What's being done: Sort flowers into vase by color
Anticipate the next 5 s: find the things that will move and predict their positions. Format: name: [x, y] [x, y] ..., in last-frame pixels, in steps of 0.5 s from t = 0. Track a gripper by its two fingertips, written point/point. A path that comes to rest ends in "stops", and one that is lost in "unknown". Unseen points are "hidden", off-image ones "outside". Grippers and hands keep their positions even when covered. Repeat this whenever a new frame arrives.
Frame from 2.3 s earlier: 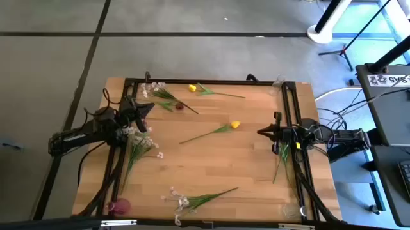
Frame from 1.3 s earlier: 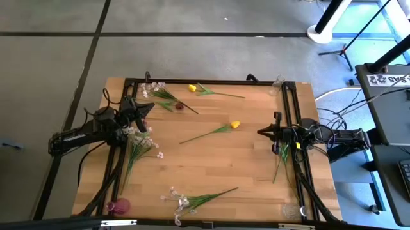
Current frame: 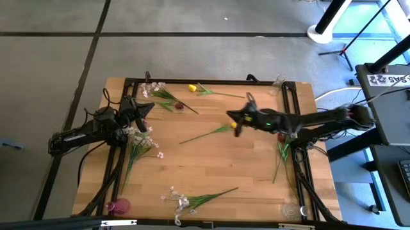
yellow tulip: [215, 131] [215, 131] [215, 131] [223, 130] [231, 109] [255, 78] [284, 52] [285, 51] [283, 59] [278, 69] [277, 72]
robot's right gripper: [224, 113]/[224, 112] [216, 119]/[222, 120] [219, 126]/[227, 129] [224, 127]/[226, 128] [225, 112]/[226, 112] [258, 66]/[258, 66] [290, 40]/[290, 40] [287, 39]/[287, 39] [285, 51]/[285, 51] [279, 64]/[284, 63] [276, 69]/[286, 64]

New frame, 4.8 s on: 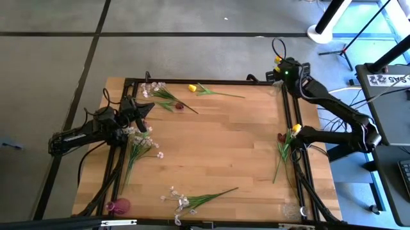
yellow tulip: [212, 92] [212, 92] [212, 92] [212, 92] [213, 94] [217, 105] [222, 116] [224, 121] [224, 121] [223, 120] [231, 103]
robot's right gripper: [279, 66]/[289, 64] [255, 85]/[262, 76] [219, 111]/[220, 100] [209, 104]/[210, 95] [226, 98]/[226, 94] [234, 101]/[234, 101] [247, 119]/[246, 118] [231, 122]/[230, 116] [215, 124]/[214, 119] [215, 124]/[215, 123] [213, 103]/[213, 102]

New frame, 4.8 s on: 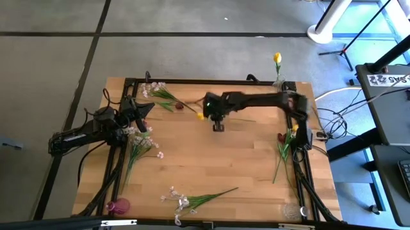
yellow tulip: [222, 118] [246, 82] [282, 65] [283, 65] [285, 65] [284, 68] [280, 72] [280, 72] [280, 74] [281, 77] [281, 79]
robot's right gripper: [211, 118]/[211, 118] [236, 76]/[236, 76] [278, 53]/[278, 53] [296, 46]/[296, 46] [295, 47]/[295, 47] [288, 55]/[288, 55] [282, 61]/[288, 60] [283, 60]/[293, 59] [282, 70]/[292, 69] [284, 99]/[291, 96] [274, 120]/[281, 115]

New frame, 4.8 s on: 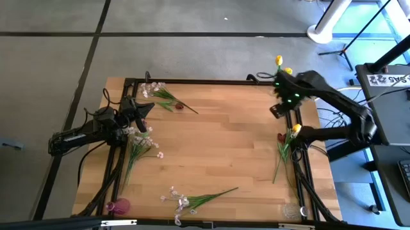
yellow tulip: [285, 150] [285, 150] [285, 150] [273, 148] [254, 145] [245, 148] [243, 148] [240, 110] [258, 60] [283, 24] [303, 18]
dark red tulip: [286, 161] [286, 161] [286, 161] [277, 159] [261, 155] [255, 153] stops
robot's right gripper: [279, 115]/[286, 111] [276, 132]/[283, 126] [283, 141]/[289, 136] [287, 141]/[289, 139] [258, 137]/[258, 137] [239, 133]/[242, 130] [238, 134]/[242, 132] [231, 110]/[231, 110] [255, 33]/[255, 33] outside outside

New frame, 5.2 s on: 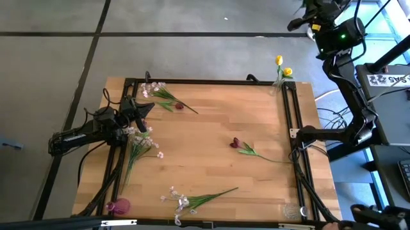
yellow tulip: [309, 19] [298, 39] [294, 46] [291, 49] [289, 50] [288, 50] [287, 53] [283, 56] [282, 56] [281, 57] [281, 62]
robot's right gripper: outside [302, 18]/[302, 18] [298, 23]/[298, 23] [296, 31]/[296, 31] [290, 35]/[290, 35] [292, 31]/[292, 31] [290, 37]/[290, 37] [282, 40]/[282, 40] [279, 48]/[279, 48] [285, 39]/[285, 39] [283, 49]/[284, 49]

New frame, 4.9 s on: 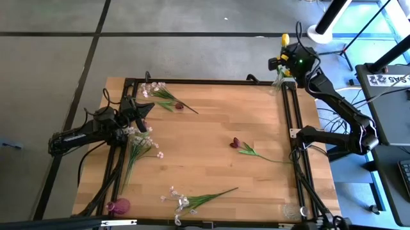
yellow tulip: [281, 61] [283, 66] [286, 71] [288, 75] stops
dark red tulip: [254, 153] [254, 153] [254, 153] [254, 153] [254, 153] [254, 153] [254, 153] [254, 153] [254, 153] [254, 151] [249, 146]
robot's right gripper: [283, 48]/[283, 48] [278, 56]/[287, 52] [277, 67]/[289, 58] [279, 63]/[290, 53] [270, 77]/[275, 61] [257, 130]/[256, 115] [242, 154]/[243, 144] [241, 153]/[241, 150] [243, 154]/[245, 147] [242, 147]/[242, 146] [228, 145]/[228, 145]

